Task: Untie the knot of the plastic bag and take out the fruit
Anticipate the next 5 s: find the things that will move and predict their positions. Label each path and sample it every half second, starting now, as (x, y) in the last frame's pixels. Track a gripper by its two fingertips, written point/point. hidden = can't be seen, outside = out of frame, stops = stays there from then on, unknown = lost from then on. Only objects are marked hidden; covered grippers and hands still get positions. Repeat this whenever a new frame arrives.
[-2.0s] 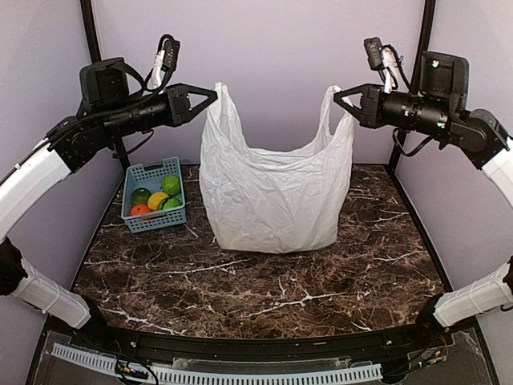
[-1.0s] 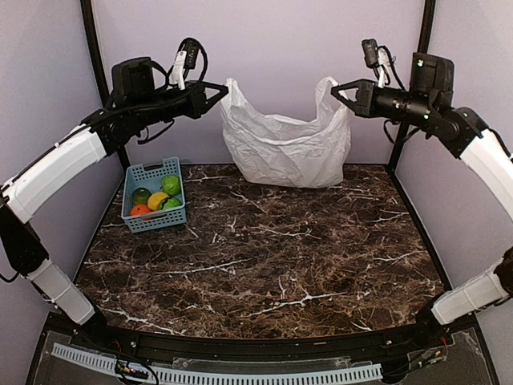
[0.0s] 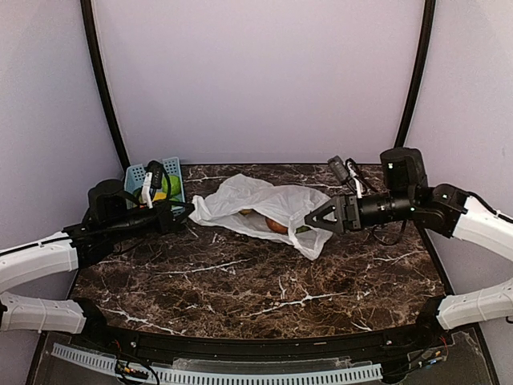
white plastic bag: (265, 213) (265, 217) (265, 218) (266, 218) (266, 217) (270, 210) (277, 199) (277, 200) (277, 198) (274, 200) (269, 204)
round yellow pear: (244, 205) hidden hidden hidden hidden (249, 203) (262, 204) (262, 204) (262, 204) (260, 206) (256, 211)
robot's left gripper: (193, 207)/(193, 207) (188, 214)/(189, 214) (189, 215)/(189, 215) (192, 217)/(192, 217) (193, 211)/(193, 211) (184, 208)/(194, 207) (190, 208)/(204, 209) (214, 226)/(235, 231) (228, 222)/(239, 224) (215, 221)/(215, 222) (199, 224)/(212, 227)
robot's right gripper: (306, 221)/(317, 220) (289, 179)/(309, 175) (245, 211)/(268, 196) (247, 222)/(267, 203) (248, 213)/(264, 198) (263, 169)/(264, 169) (272, 144)/(272, 144) (270, 145)/(270, 145) (272, 142)/(273, 142) (292, 138)/(292, 138) (285, 135)/(287, 136)

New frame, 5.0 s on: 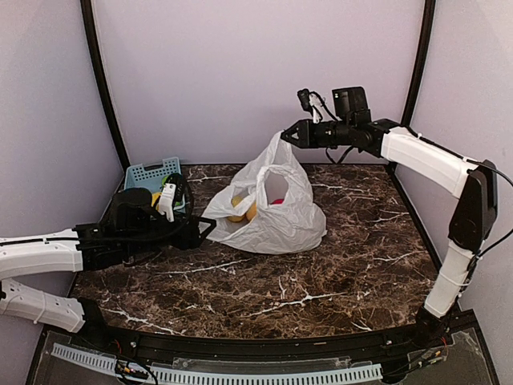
white plastic bag: (269, 205) (266, 206) (265, 206) (264, 206) (264, 205) (263, 212) (263, 220) (270, 226) stops
round yellow pear: (256, 211) (256, 211) (256, 211) (255, 214) (251, 223) (249, 228) stops
robot's left gripper: (198, 218)/(215, 223) (196, 177)/(224, 183) (224, 180)/(250, 191) (231, 187)/(239, 193) (227, 180)/(228, 180) (223, 193)/(224, 194) (213, 198)/(213, 198) (193, 204)/(193, 204) (199, 207)/(200, 207) (195, 184)/(219, 193) (245, 185)/(264, 205)
robot's right gripper: (282, 136)/(287, 136) (285, 137)/(303, 136) (289, 145)/(310, 143) (289, 146)/(310, 145) (275, 135)/(293, 134) (230, 164)/(250, 160) (252, 208)/(283, 200) (306, 224)/(338, 214) (284, 216)/(314, 207) (270, 230)/(294, 224) (267, 229)/(295, 223)

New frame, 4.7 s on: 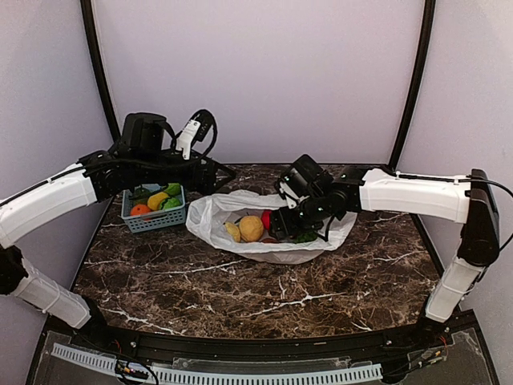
white plastic bag: (271, 227) (271, 227) (271, 225) (273, 226) (272, 223) (268, 216) (260, 223) (256, 226) stops
robot's left gripper: (213, 164)/(235, 176) (246, 188)/(265, 211) (248, 188)/(249, 190) (241, 170)/(241, 170) (215, 161)/(239, 167) (187, 182)/(212, 183) (198, 209)/(219, 206) (207, 222)/(224, 216) (211, 213)/(224, 207) (210, 225)/(214, 224) (207, 235)/(208, 235)
robot's right gripper: (270, 232)/(294, 227) (268, 229)/(297, 223) (279, 240)/(309, 234) (295, 278)/(325, 270) (279, 249)/(310, 244) (250, 238)/(275, 233) (228, 256)/(252, 248) (224, 258)/(248, 249) (223, 258)/(247, 250) (224, 256)/(250, 248) (228, 219)/(257, 209)

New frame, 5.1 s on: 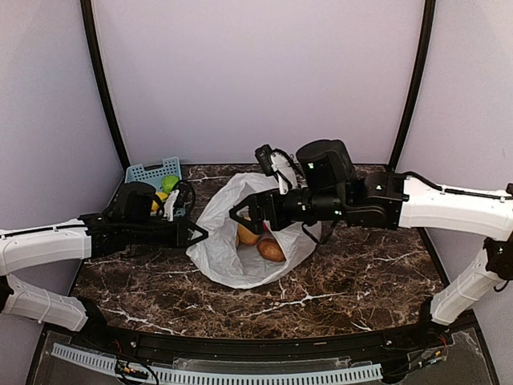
white plastic bag: (252, 229) (252, 227) (253, 228) (253, 229) (253, 237) (255, 241) (256, 240) (259, 242) stops
brown oval fruit: (272, 250) (272, 250) (273, 250) (273, 250) (274, 251) (275, 251) (275, 252) (278, 251) (260, 218) (237, 207) (220, 205)
robot's left gripper: (206, 234)/(207, 234) (203, 231)/(203, 231) (202, 233)/(203, 233) (201, 232)/(202, 232) (200, 244)/(201, 244) (201, 252)/(201, 252) (204, 254)/(204, 254) (193, 239)/(207, 244) (180, 200)/(196, 201) (197, 205)/(206, 199) (214, 210)/(221, 199)
robot's right gripper: (231, 215)/(259, 205) (272, 223)/(301, 214) (269, 175)/(296, 170) (217, 210)/(242, 204) (254, 242)/(277, 235) (257, 246)/(284, 239) (257, 252)/(281, 245) (260, 249)/(280, 244) (251, 222)/(267, 217) (220, 214)/(235, 198) (207, 217)/(224, 197)

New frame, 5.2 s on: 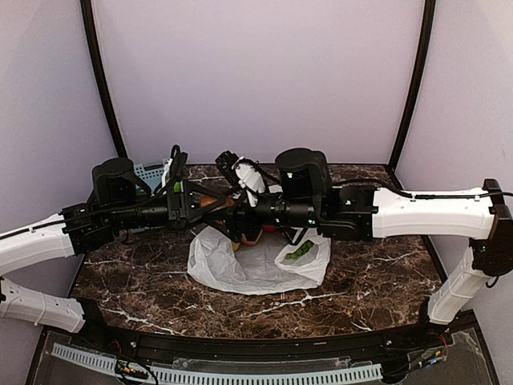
brown oval fruit: (216, 208) (216, 213) (210, 208) (198, 193) (164, 177) (155, 178) (152, 177) (153, 182) stops
robot's left gripper: (216, 212)/(225, 199) (216, 213)/(221, 205) (216, 215)/(221, 208) (198, 193)/(205, 186) (157, 174)/(166, 167) (141, 170)/(150, 164) (146, 173)/(156, 169) (148, 180)/(158, 176) (144, 181)/(161, 176) (133, 171)/(152, 165) (151, 161)/(171, 156)
robot's right gripper: (204, 220)/(220, 199) (203, 227)/(220, 205) (202, 231)/(224, 201) (228, 221)/(255, 194) (282, 193)/(314, 181) (301, 189)/(333, 185) (302, 191)/(334, 188) (298, 196)/(330, 192) (298, 196)/(329, 192) (298, 196)/(330, 192) (301, 187)/(331, 182)

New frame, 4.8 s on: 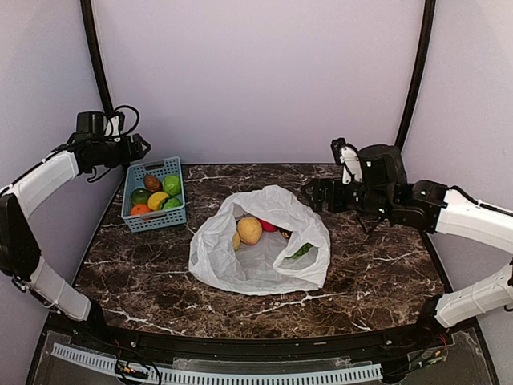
robot's left gripper: (131, 155)/(151, 148) (170, 204)/(188, 199) (188, 237)/(205, 230) (203, 243)/(215, 238) (211, 243)/(212, 242) (212, 242)/(212, 241) (211, 248)/(211, 248) (211, 249)/(212, 249) (211, 250)/(212, 249) (210, 248)/(213, 246) (192, 231)/(207, 228)
robot's right gripper: (302, 189)/(333, 186) (297, 191)/(324, 185) (285, 203)/(312, 196) (271, 211)/(296, 201) (241, 231)/(259, 221) (248, 256)/(260, 248) (282, 252)/(301, 245) (283, 258)/(306, 250) (290, 256)/(295, 255) (278, 245)/(279, 245) (273, 246)/(285, 244)

